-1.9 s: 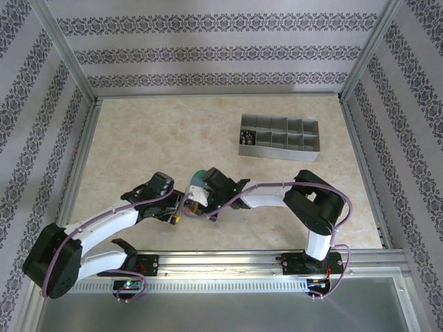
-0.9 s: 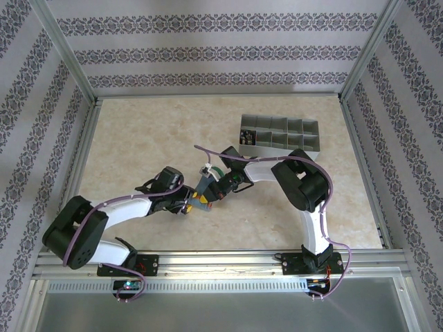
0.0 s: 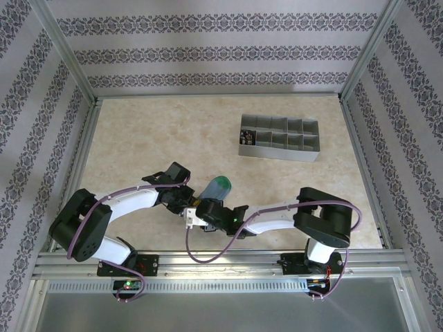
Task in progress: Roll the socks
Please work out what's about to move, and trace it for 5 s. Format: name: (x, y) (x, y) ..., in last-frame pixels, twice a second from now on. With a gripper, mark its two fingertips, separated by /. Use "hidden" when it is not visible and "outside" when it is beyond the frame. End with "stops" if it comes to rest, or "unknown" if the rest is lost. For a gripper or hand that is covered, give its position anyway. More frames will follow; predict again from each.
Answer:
blue sock with green toe: (212, 194) (208, 192) (212, 190) (217, 190) (220, 190) (216, 198) (212, 204) (210, 204) (209, 205) (214, 208) (218, 209)
robot's left gripper: (194, 207)/(195, 206) (185, 206)/(193, 190) (186, 203)/(193, 190) (198, 199)/(206, 187) (208, 192)/(208, 192) (197, 209)/(198, 208) (196, 209)/(197, 208) (188, 209)/(199, 196) (181, 206)/(192, 191) (193, 207)/(202, 197) (204, 208)/(214, 200)
robot's right gripper: (202, 216)/(203, 203) (201, 209)/(201, 209) (209, 202)/(209, 202) (212, 199)/(212, 199) (216, 197)/(216, 197) (212, 215)/(218, 203) (202, 220)/(205, 206) (202, 213)/(202, 212) (207, 212)/(207, 212) (213, 212)/(213, 212) (216, 211)/(217, 211)

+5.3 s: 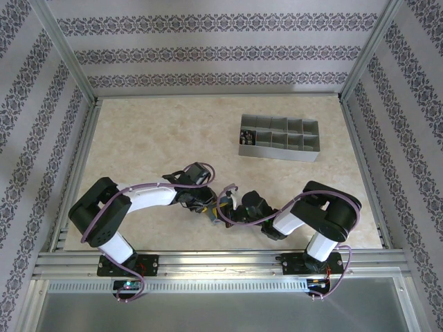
blue sock with green toe: (220, 209) (196, 211) (183, 215) (181, 215) (183, 214) (186, 213) (193, 211) (199, 210) (202, 210) (200, 207) (196, 202)
robot's left gripper: (210, 207)/(215, 204) (182, 208)/(183, 207) (164, 217)/(165, 216) (167, 218)/(169, 216) (166, 219)/(170, 213) (168, 218)/(179, 201) (179, 216)/(188, 204) (193, 210)/(193, 210) (194, 211)/(195, 210) (194, 210)/(197, 207) (184, 211)/(196, 194)
robot's right gripper: (216, 211)/(216, 211) (201, 211)/(207, 204) (191, 232)/(195, 220) (174, 232)/(180, 218) (178, 224)/(178, 224) (189, 218)/(189, 218) (196, 215)/(196, 215) (200, 212)/(202, 211) (201, 225)/(208, 211) (201, 212)/(202, 210) (202, 210)/(202, 209)

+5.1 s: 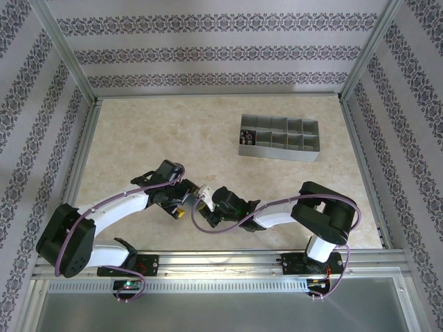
blue sock with green toe: (195, 201) (199, 201) (203, 201) (206, 201) (204, 199) (199, 196) (198, 194) (203, 194) (212, 185) (218, 173) (220, 170)
robot's left gripper: (184, 210)/(196, 193) (186, 209)/(194, 196) (192, 205)/(199, 195) (200, 200)/(202, 197) (198, 201)/(200, 199) (195, 202)/(201, 195) (191, 200)/(201, 186) (197, 197)/(202, 189) (207, 182)/(208, 179) (214, 167)/(216, 164) (216, 167)/(217, 163)
robot's right gripper: (203, 209)/(203, 209) (205, 207)/(205, 207) (208, 205)/(208, 205) (210, 207)/(215, 204) (210, 218)/(217, 203) (205, 205)/(206, 201) (205, 199)/(206, 198) (203, 200)/(204, 200) (214, 184)/(224, 187) (219, 168)/(225, 184) (218, 161)/(221, 178)

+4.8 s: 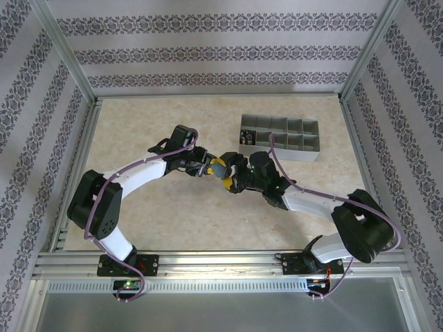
blue sock with green toe: (220, 170) (220, 169) (219, 164) (265, 133) (265, 135) (264, 137) stops
robot's left gripper: (215, 167)/(216, 164) (216, 166)/(217, 163) (214, 169)/(219, 156) (199, 148)/(208, 133) (175, 146)/(186, 138) (167, 151)/(179, 145) (168, 152)/(180, 145) (168, 152)/(180, 145) (167, 152)/(180, 145) (128, 166)/(152, 152) (109, 180)/(136, 173)
robot's right gripper: (219, 160)/(222, 177) (220, 160)/(221, 172) (223, 160)/(223, 162) (268, 132)/(269, 133) (271, 131)/(273, 132) (263, 135)/(265, 135) (264, 138)/(266, 138) (261, 140)/(270, 141) (264, 129)/(289, 131) (301, 161)/(328, 166) (287, 156)/(311, 155)

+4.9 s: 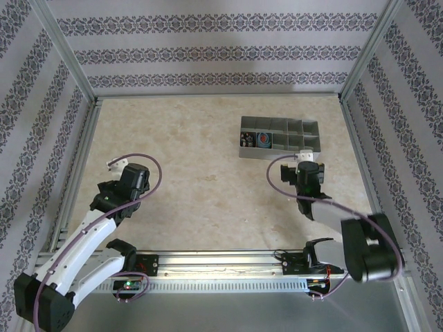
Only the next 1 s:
robot's left gripper: (109, 183)/(136, 175) (108, 177)/(133, 169) (118, 163)/(142, 158)
robot's right gripper: (289, 165)/(313, 165) (286, 153)/(310, 153) (287, 150)/(311, 151)

